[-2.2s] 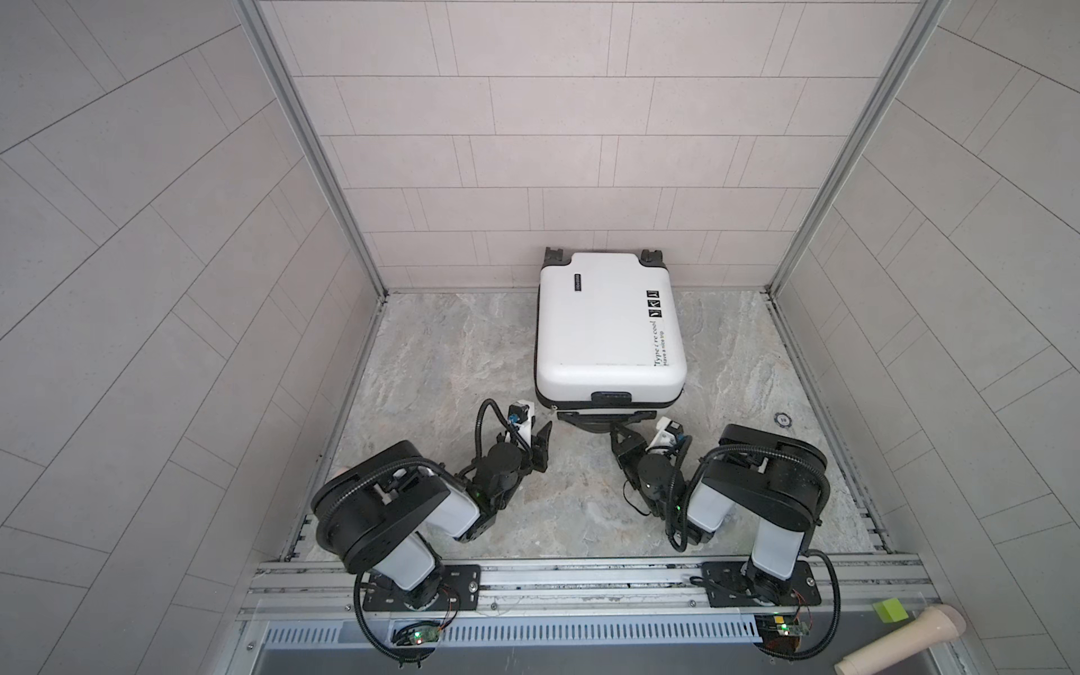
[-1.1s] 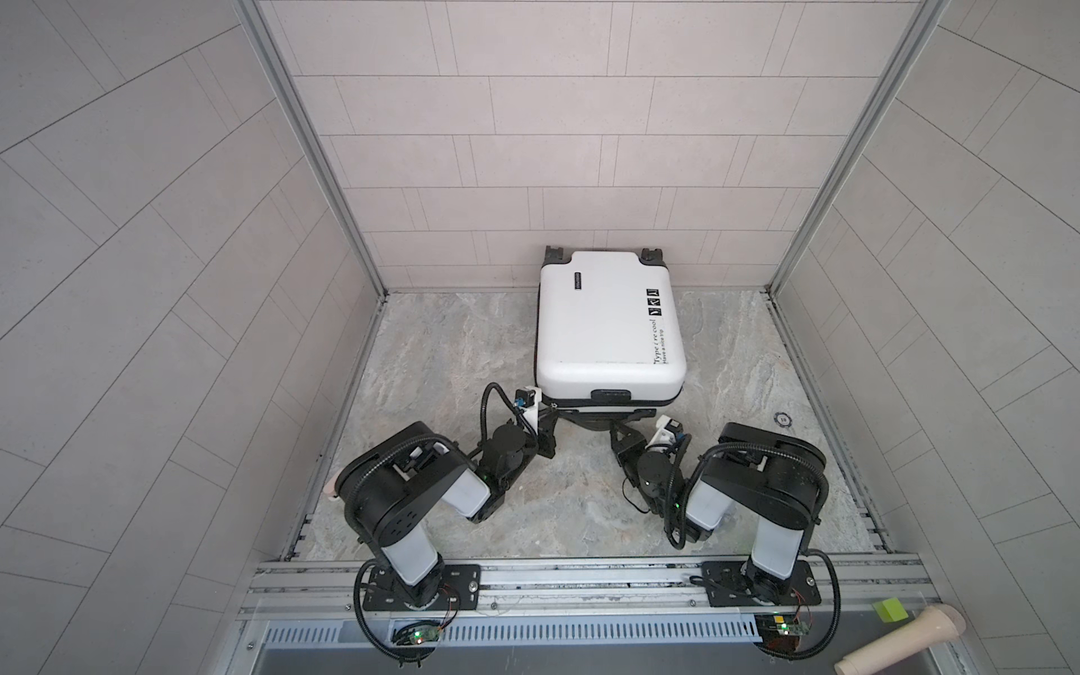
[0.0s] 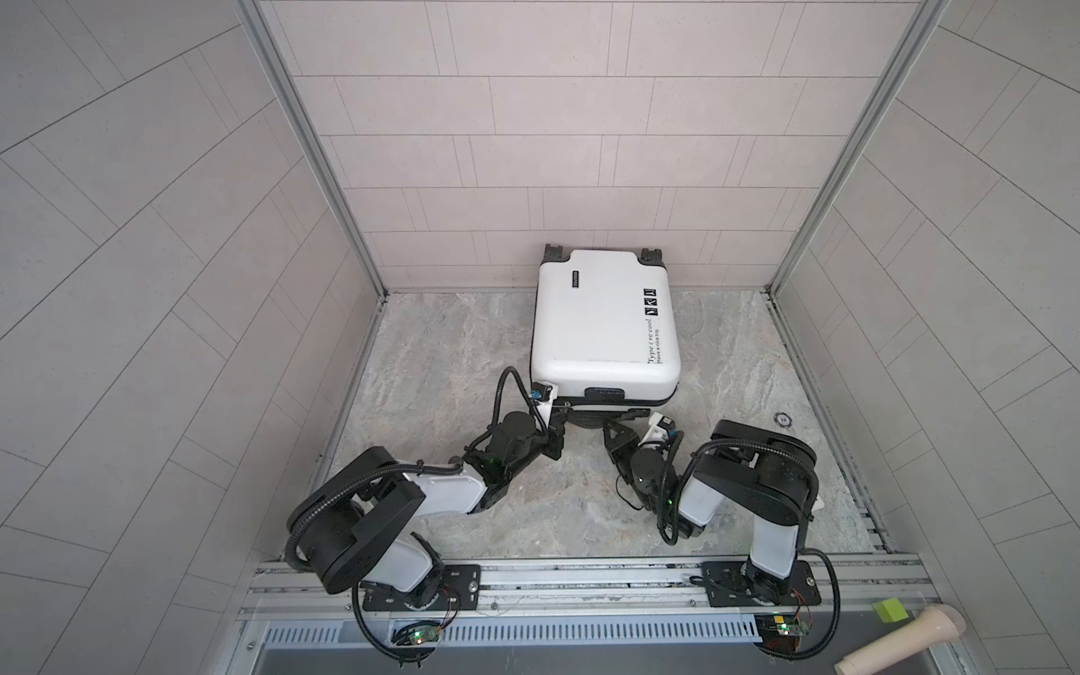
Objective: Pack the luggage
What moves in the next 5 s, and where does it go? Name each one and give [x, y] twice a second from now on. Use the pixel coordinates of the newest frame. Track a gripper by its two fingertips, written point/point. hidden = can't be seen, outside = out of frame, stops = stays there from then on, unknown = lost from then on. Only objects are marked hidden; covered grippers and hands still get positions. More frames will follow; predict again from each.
left gripper: [562, 405]/[569, 407] [592, 412]/[599, 415] [607, 413]/[614, 417] [610, 417]/[617, 421] [612, 418]/[619, 422] [613, 418]/[619, 422] [613, 418]/[619, 422] [620, 418]/[627, 422] [635, 417]/[642, 422] [647, 411]/[654, 416] [650, 407]/[658, 411]
right gripper: [604, 420]/[611, 418] [601, 418]/[607, 417] [602, 420]/[609, 418] [625, 422]/[635, 419] [651, 420]/[663, 414] [694, 409]/[700, 400] [695, 396]/[700, 389] [681, 379]/[686, 374] [670, 378]/[675, 372] [664, 379]/[669, 373] [661, 380]/[666, 374]

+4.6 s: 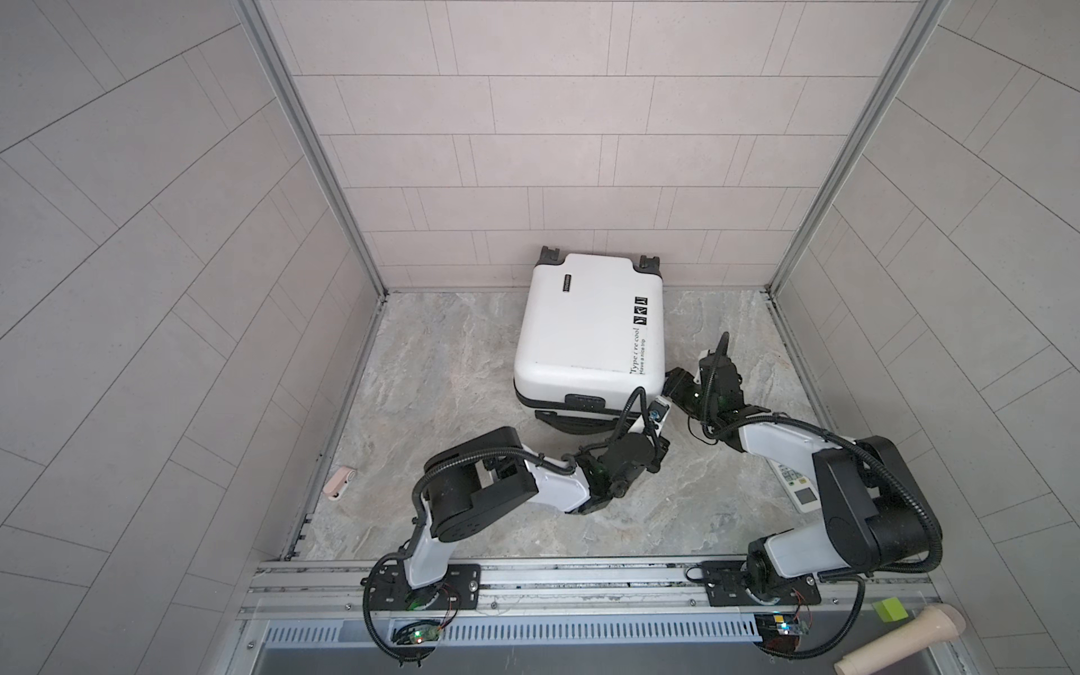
left gripper: [650, 410]/[656, 415] [650, 406]/[658, 411] [651, 402]/[659, 406] [651, 396]/[700, 429] [635, 372]/[691, 414] [587, 350]/[643, 392] [431, 335]/[492, 328] [410, 373]/[468, 367] [407, 386]/[461, 381] stops
right gripper: [663, 380]/[668, 373] [660, 380]/[665, 374] [657, 381]/[662, 374] [675, 372]/[680, 367] [705, 362]/[712, 352] [728, 357]/[738, 338] [727, 365]/[743, 345] [709, 375]/[746, 366] [698, 383]/[745, 378] stops

